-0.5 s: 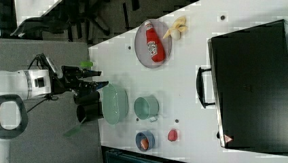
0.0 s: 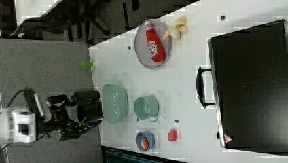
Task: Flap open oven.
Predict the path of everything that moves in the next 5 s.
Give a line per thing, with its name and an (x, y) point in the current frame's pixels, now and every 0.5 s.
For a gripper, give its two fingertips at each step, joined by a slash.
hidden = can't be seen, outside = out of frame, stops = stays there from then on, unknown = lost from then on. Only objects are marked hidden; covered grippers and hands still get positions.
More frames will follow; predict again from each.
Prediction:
oven door with black handle: (213, 86) (213, 86) (213, 86) (213, 86) (213, 86) (212, 86) (211, 86) (210, 86) (208, 86) (206, 86) (204, 85)
black two-finger gripper: (92, 100)/(99, 124) (114, 102)/(120, 119) (137, 105)/(141, 115) (160, 107)/(163, 110) (183, 102)/(186, 102) (197, 98)/(202, 95) (198, 96)/(205, 94) (199, 93)/(209, 92) (197, 92)/(206, 91) (194, 90)/(201, 90) (191, 89)/(196, 89)

